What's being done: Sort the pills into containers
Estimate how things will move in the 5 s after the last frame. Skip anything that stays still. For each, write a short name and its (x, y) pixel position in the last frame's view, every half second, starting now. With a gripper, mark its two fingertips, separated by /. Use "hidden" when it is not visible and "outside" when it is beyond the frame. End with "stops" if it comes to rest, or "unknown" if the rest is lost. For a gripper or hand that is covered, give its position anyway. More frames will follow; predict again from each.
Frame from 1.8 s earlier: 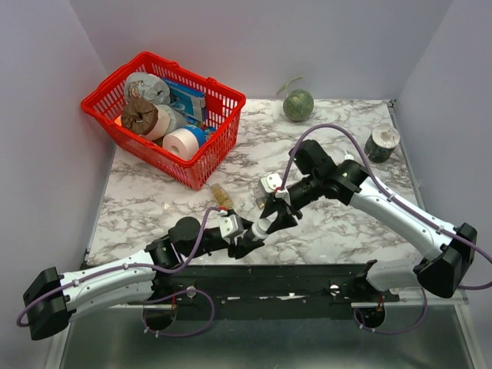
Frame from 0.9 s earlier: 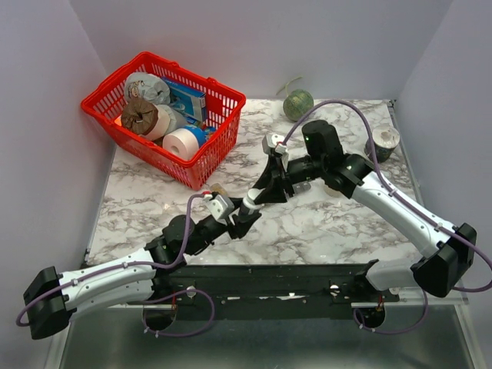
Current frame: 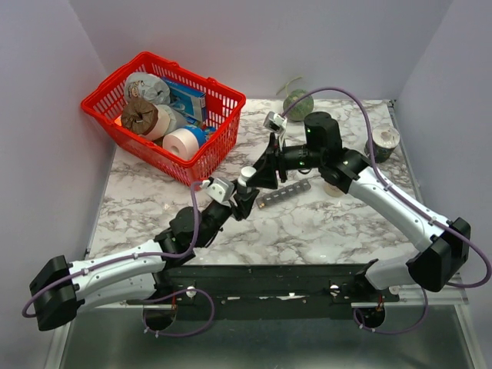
white pill bottle with blue label: (245, 182) (242, 187) (259, 214) (261, 219) (258, 216) (252, 211) (248, 202) (251, 206) (257, 212) stops
robot's left gripper: (245, 180)/(258, 188) (244, 183)/(255, 195) (264, 213)/(266, 230) (268, 218)/(268, 234) (264, 216)/(265, 232) (258, 208)/(262, 223) (250, 196)/(258, 208) (250, 191)/(258, 205) (263, 212)/(264, 228) stops
robot's right gripper: (246, 184)/(249, 172) (264, 200)/(260, 173) (282, 228)/(264, 197) (273, 224)/(263, 205) (267, 219)/(262, 207) (257, 211)/(253, 200) (249, 198)/(249, 188) (258, 200)/(257, 174) (270, 214)/(253, 184) (266, 220)/(253, 201) (265, 220)/(256, 207)

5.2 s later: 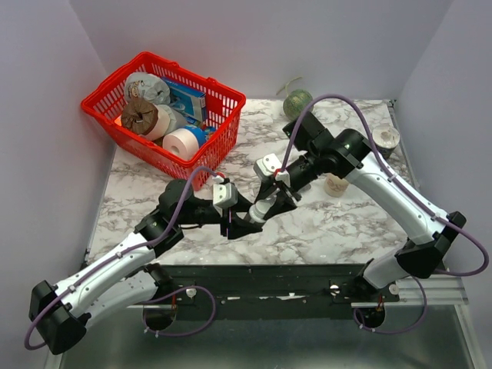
white pill bottle with blue label: (257, 214) (249, 203) (241, 191) (245, 198) (250, 205) (253, 209) (244, 200) (249, 208) (256, 220) (257, 223) (249, 213)
robot's left gripper: (261, 211)/(263, 227) (250, 197)/(257, 211) (245, 188)/(253, 200) (254, 205)/(258, 220) (264, 216)/(264, 231) (256, 208)/(260, 222) (247, 194)/(255, 206) (249, 201)/(255, 215) (262, 219)/(262, 235) (263, 222)/(262, 237) (255, 209)/(259, 223)
robot's right gripper: (263, 218)/(255, 205) (251, 203)/(249, 191) (246, 204)/(248, 182) (279, 210)/(266, 176) (272, 226)/(256, 203) (260, 213)/(254, 200) (246, 200)/(247, 187) (257, 204)/(252, 176) (274, 235)/(254, 210) (268, 230)/(257, 214) (256, 216)/(252, 203)

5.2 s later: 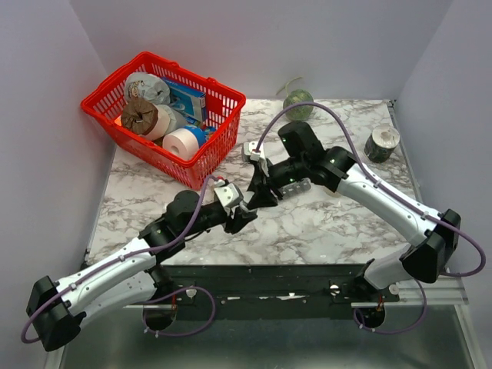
white pill bottle with blue label: (244, 208) (243, 209) (249, 213) (258, 222) (257, 225) (245, 207) (250, 216) (257, 226) (255, 222) (245, 204) (249, 199)
robot's left gripper: (250, 200)/(258, 213) (246, 196)/(254, 209) (258, 211)/(259, 228) (266, 220)/(264, 236) (263, 225)/(261, 240) (247, 202)/(253, 216) (251, 204)/(256, 219) (263, 226)/(260, 241) (263, 227)/(261, 242) (244, 201)/(251, 215) (246, 191)/(254, 205)
robot's right gripper: (247, 208)/(246, 197) (244, 213)/(242, 190) (272, 222)/(255, 191) (270, 229)/(255, 209) (263, 226)/(255, 214) (249, 206)/(248, 194) (260, 204)/(255, 173) (274, 237)/(251, 209) (265, 232)/(254, 219) (256, 207)/(255, 195) (259, 207)/(259, 185)

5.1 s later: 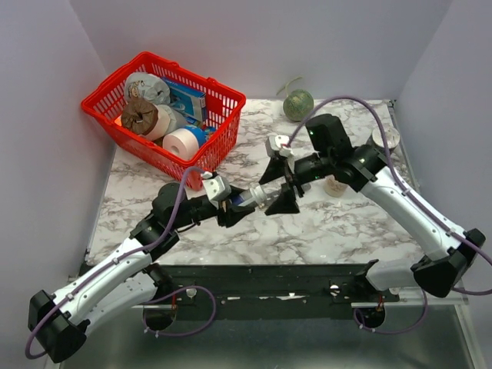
white pill bottle with blue label: (250, 198) (256, 210) (253, 204) (247, 202) (250, 205) (254, 208) (257, 211) (255, 211) (246, 197) (253, 206) (258, 211)
robot's left gripper: (249, 194)/(255, 208) (259, 206)/(260, 222) (255, 197)/(259, 213) (249, 196)/(255, 212) (247, 191)/(254, 206) (254, 202)/(258, 218) (260, 206)/(261, 222) (257, 206)/(259, 221) (248, 192)/(256, 207) (254, 202)/(258, 218) (261, 207)/(263, 222)
robot's right gripper: (265, 213)/(259, 184) (276, 226)/(263, 201) (265, 208)/(261, 195) (257, 206)/(256, 197) (250, 199)/(251, 187) (278, 218)/(262, 186) (273, 220)/(261, 200) (265, 215)/(259, 202) (257, 199)/(258, 193) (277, 204)/(267, 173) (276, 223)/(264, 201)

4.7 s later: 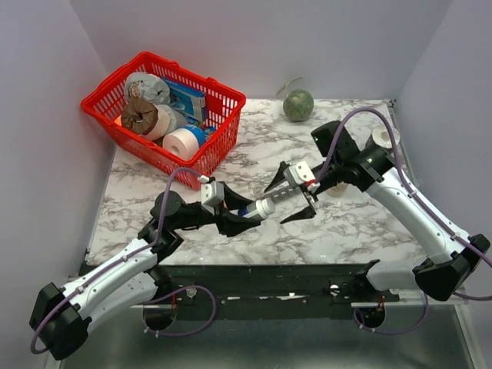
white pill bottle with blue label: (257, 211) (258, 211) (251, 205) (250, 203) (269, 206) (300, 204) (330, 202) (369, 203) (375, 201) (375, 201) hidden
robot's left gripper: (259, 206)/(261, 221) (261, 207)/(262, 222) (252, 200)/(259, 214) (254, 197)/(261, 212) (258, 204)/(263, 219) (255, 202)/(263, 224) (231, 182)/(248, 204) (224, 185)/(242, 204) (223, 185)/(243, 198) (228, 188)/(245, 193) (228, 190)/(240, 194)
robot's right gripper: (280, 222)/(265, 192) (271, 216)/(264, 203) (259, 206)/(257, 197) (264, 212)/(256, 187) (265, 217)/(257, 198) (264, 214)/(261, 202) (334, 200)/(341, 192) (371, 199)/(383, 196) (345, 194)/(352, 168) (294, 202)/(286, 181) (293, 198)/(285, 182)

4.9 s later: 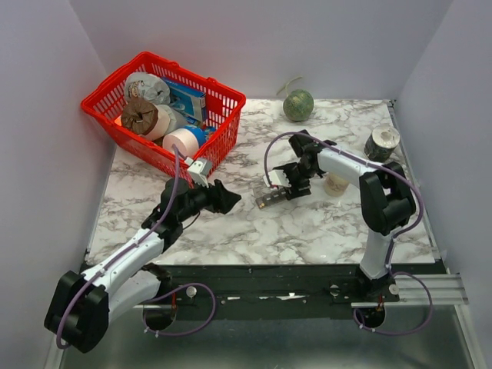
gray weekly pill organizer: (283, 194) (284, 201) stops
robot's left gripper: (227, 190)/(240, 195) (238, 187)/(243, 188) (253, 190)/(254, 190) (257, 190)/(257, 190) (257, 196)/(257, 196) (257, 205)/(257, 205) (261, 208)/(261, 208) (264, 198)/(264, 198) (265, 213)/(265, 213) (261, 205)/(262, 206) (215, 176)/(238, 184)
robot's right gripper: (293, 198)/(284, 181) (295, 204)/(289, 193) (295, 208)/(289, 199) (294, 209)/(288, 199) (293, 209)/(288, 199) (293, 209)/(288, 199) (293, 209)/(288, 199) (293, 209)/(288, 199) (292, 208)/(288, 198) (293, 207)/(288, 196) (288, 193)/(286, 168)

